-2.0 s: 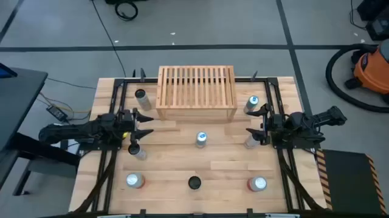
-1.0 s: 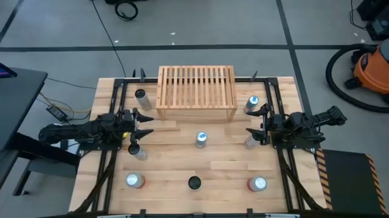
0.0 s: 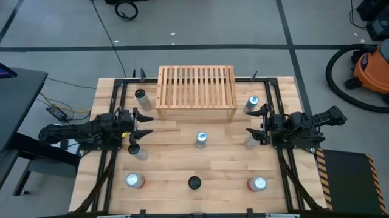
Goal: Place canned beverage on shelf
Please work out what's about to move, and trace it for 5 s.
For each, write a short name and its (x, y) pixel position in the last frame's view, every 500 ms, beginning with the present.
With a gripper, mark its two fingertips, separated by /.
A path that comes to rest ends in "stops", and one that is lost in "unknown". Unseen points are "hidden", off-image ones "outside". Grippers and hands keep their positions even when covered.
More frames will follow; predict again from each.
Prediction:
robot's left gripper: (154, 120)/(153, 131) (154, 117)/(154, 133) (154, 118)/(153, 132) (154, 118)/(153, 131) (153, 116)/(154, 129) (153, 114)/(153, 127) (148, 114)/(148, 128) (148, 121)/(149, 135) (150, 125)/(150, 139) (154, 126)/(156, 138) (163, 123)/(165, 137)

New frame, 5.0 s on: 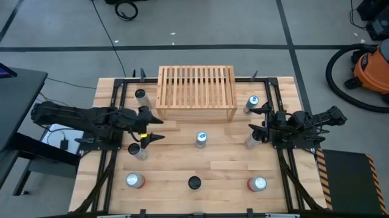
slim blue can with silver top: (201, 140) (201, 140) (201, 140) (201, 140) (201, 140) (201, 140) (201, 139) (191, 122) (178, 91) (171, 74) (169, 71)
robot's left gripper: (164, 123)/(165, 137) (178, 121)/(180, 135) (189, 127)/(192, 141) (196, 132)/(197, 146) (203, 132)/(205, 146) (202, 134)/(204, 145) (203, 133)/(203, 143) (190, 115)/(190, 125) (179, 83)/(180, 94) (168, 64)/(170, 72) (169, 61)/(171, 68)

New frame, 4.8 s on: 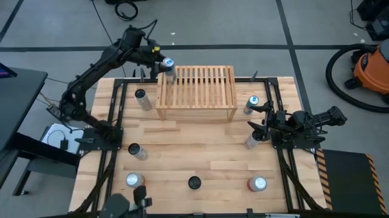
robot's left gripper: (170, 61)/(171, 69) (169, 63)/(170, 69) (168, 64)/(169, 72) (168, 64)/(169, 72) (168, 64)/(169, 72) (167, 64)/(169, 73) (169, 66)/(171, 75) (169, 63)/(172, 74) (168, 57)/(171, 68) (171, 63)/(173, 75) (173, 81)/(173, 94)
robot's right gripper: (247, 122)/(249, 107) (247, 122)/(249, 107) (246, 122)/(249, 107) (246, 122)/(249, 107) (246, 122)/(249, 108) (246, 121)/(249, 107) (246, 121)/(249, 107) (246, 121)/(249, 107) (246, 121)/(249, 107) (251, 117)/(253, 103) (254, 119)/(254, 104)

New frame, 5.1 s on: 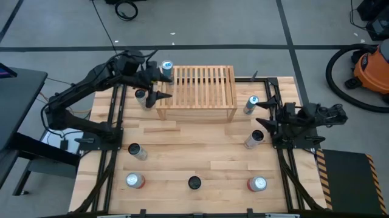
white can with black top: (254, 139) (254, 139) (254, 139) (254, 139) (254, 139) (254, 139) (254, 139) (254, 138) (253, 136) (250, 129) (238, 99)
robot's left gripper: (172, 83)/(172, 97) (174, 94)/(174, 108) (175, 104)/(175, 118) stops
robot's right gripper: (255, 119)/(254, 104) (260, 128)/(257, 115) (257, 146)/(253, 134) (259, 138)/(259, 125) (258, 138)/(261, 126) (256, 141)/(259, 128) (255, 143)/(258, 131) (254, 145)/(258, 133) (252, 144)/(256, 135) (253, 132)/(257, 123) (241, 104)/(246, 95)

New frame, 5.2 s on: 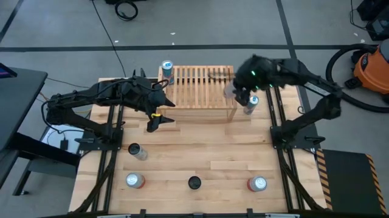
white can with black top: (233, 87) (221, 78) (222, 79) (217, 87) (211, 88) (207, 87) (207, 87) (206, 87) (201, 86) (193, 83) (190, 84)
robot's left gripper: (175, 106)/(174, 121) (175, 103)/(174, 117) (179, 100)/(179, 114) (191, 86)/(193, 100) (205, 84)/(208, 97) (209, 84)/(211, 98) (208, 85)/(210, 95) (205, 85)/(208, 95) (201, 83)/(204, 93) (192, 81)/(195, 90) (188, 77)/(191, 86)
robot's right gripper: (233, 92)/(238, 82) (220, 82)/(225, 73) (222, 82)/(227, 73) (220, 91)/(223, 81) (214, 92)/(217, 82) (210, 92)/(212, 82) (210, 91)/(212, 82) (211, 90)/(214, 77) (219, 86)/(221, 72) stops

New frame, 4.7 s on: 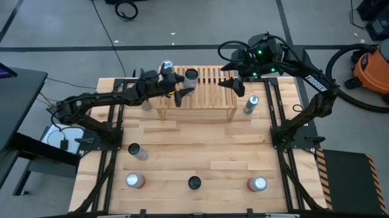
robot's left gripper: (191, 78)/(194, 88) (190, 82)/(193, 91) (190, 84)/(194, 92) (187, 82)/(193, 93) (188, 82)/(193, 93) (184, 78)/(189, 89) (175, 79)/(179, 92) (171, 94)/(172, 108) stops
robot's right gripper: (218, 85)/(221, 71) (217, 84)/(220, 70) (217, 83)/(220, 69) (216, 86)/(219, 72) (216, 86)/(218, 72) (216, 86)/(219, 72) (214, 86)/(216, 72) (199, 92)/(200, 77) (191, 87)/(194, 73) stops

